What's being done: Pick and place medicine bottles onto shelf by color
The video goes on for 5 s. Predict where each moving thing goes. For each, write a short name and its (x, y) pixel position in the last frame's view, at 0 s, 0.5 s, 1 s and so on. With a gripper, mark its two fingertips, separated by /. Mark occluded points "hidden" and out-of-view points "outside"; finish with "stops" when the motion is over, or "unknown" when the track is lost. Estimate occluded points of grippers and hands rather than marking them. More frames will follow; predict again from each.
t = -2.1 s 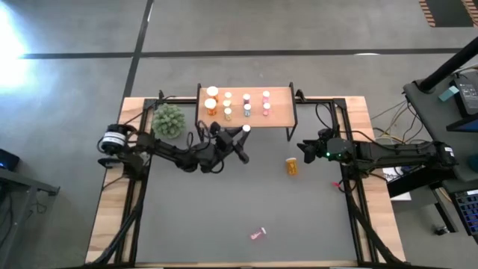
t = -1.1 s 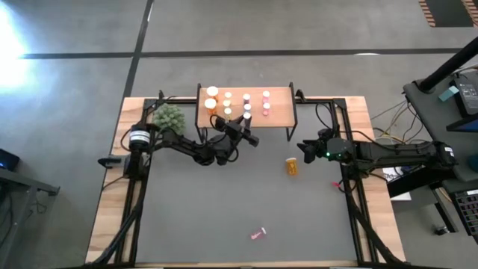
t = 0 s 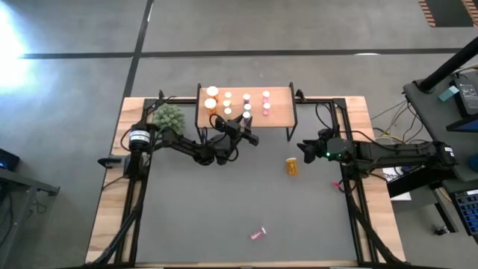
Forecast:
robot's left gripper: (245, 114)/(251, 117) (244, 113)/(251, 116) (244, 113)/(250, 116) (243, 112)/(251, 116) (244, 111)/(252, 115) (244, 109)/(253, 115) (250, 127)/(256, 138) (249, 152)/(252, 164) (248, 164)/(250, 176) (251, 173)/(252, 182) (272, 213)/(272, 222)
robot's right gripper: (297, 144)/(302, 141) (297, 144)/(302, 141) (297, 144)/(302, 141) (297, 144)/(302, 141) (297, 144)/(302, 141) (297, 144)/(302, 141) (297, 144)/(302, 141) (297, 144)/(302, 141) (293, 144)/(296, 146) (291, 143)/(294, 142) (290, 152)/(291, 152)

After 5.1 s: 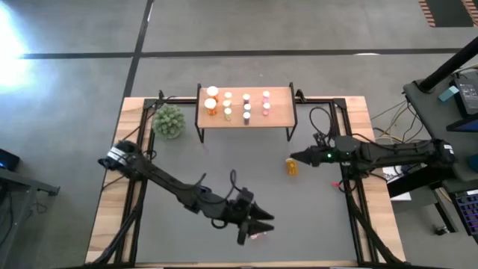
robot's left gripper: (274, 218)/(274, 226) (276, 224)/(276, 232) (250, 210)/(252, 219) (225, 194)/(225, 205) (217, 197)/(217, 207) (209, 194)/(209, 203) (208, 194)/(208, 203) (209, 194)/(209, 203) (210, 192)/(211, 201) stops
robot's right gripper: (290, 155)/(291, 155) (298, 180)/(293, 177) (281, 198)/(283, 193) (277, 229)/(273, 218) (264, 240)/(260, 230) (259, 243)/(255, 233) (265, 231)/(263, 226) (267, 197)/(267, 192) (268, 190)/(268, 185) (268, 193)/(267, 188) (261, 194)/(262, 184)

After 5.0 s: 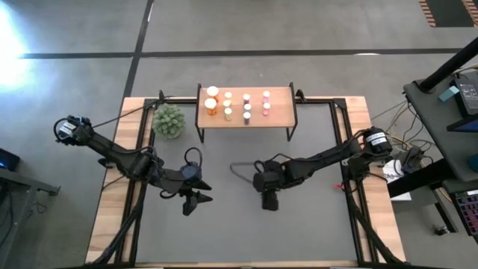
robot's left gripper: (211, 190)/(212, 199) (213, 182)/(215, 191) (219, 156)/(223, 162) (219, 139)/(224, 146) (219, 144)/(219, 153) (214, 147)/(214, 156) stops
robot's right gripper: (261, 194)/(262, 184) (262, 204)/(268, 198) (288, 192)/(295, 188) (283, 193)/(291, 193) (263, 204)/(271, 207) (261, 187)/(269, 192) (260, 189)/(268, 193) (264, 191)/(272, 196) (266, 189)/(273, 194) (267, 187)/(274, 192) (264, 191)/(271, 195)

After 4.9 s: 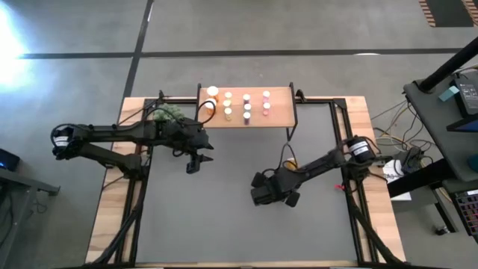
pink pill bottle with white cap: hidden hidden hidden hidden hidden (285, 137) (285, 130) (282, 125) (279, 121) (275, 121) (270, 121)
robot's left gripper: (213, 149)/(213, 158) (213, 149)/(212, 159) (213, 149)/(212, 158) (213, 149)/(212, 158) (213, 149)/(213, 158) (219, 145)/(221, 153) (229, 134)/(230, 143) (231, 130)/(231, 140) (230, 125)/(231, 135) (230, 122)/(231, 132) (230, 122)/(231, 132)
robot's right gripper: (268, 188)/(275, 192) (257, 195)/(264, 199) (258, 196)/(264, 198) (261, 192)/(266, 192) (266, 175)/(271, 173) (282, 136)/(287, 135) (297, 125)/(302, 124) (279, 125)/(282, 122) (279, 119)/(282, 115) (271, 117)/(275, 114) (263, 121)/(267, 118)

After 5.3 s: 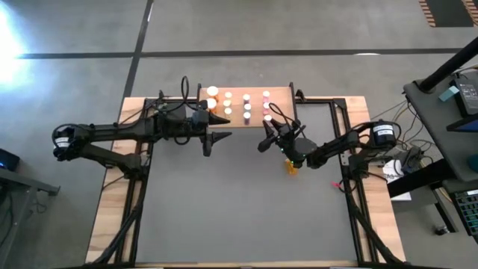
robot's right gripper: (264, 120)/(269, 117) (264, 120)/(269, 118) (264, 117)/(268, 115) (263, 117)/(270, 114) (261, 116)/(270, 113) (259, 118)/(270, 114) (262, 119)/(274, 115) (268, 123)/(279, 118) (266, 125)/(278, 120) (268, 119)/(280, 114) (264, 124)/(275, 119)

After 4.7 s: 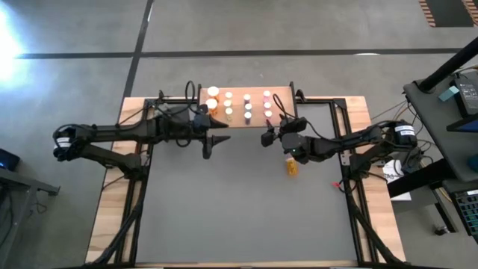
amber pill bottle with white cap: (292, 167) (292, 167) (292, 167) hidden hidden hidden (292, 167) (292, 167) (292, 167) (279, 154) (268, 147)
robot's right gripper: (267, 119)/(279, 114) (266, 130)/(277, 124) (294, 157)/(307, 153) (295, 169)/(307, 166) (289, 168)/(303, 165) (288, 164)/(301, 162) (288, 168)/(302, 166) (290, 171)/(301, 169) (290, 171)/(298, 169) (276, 162)/(283, 158) (264, 157)/(269, 150)

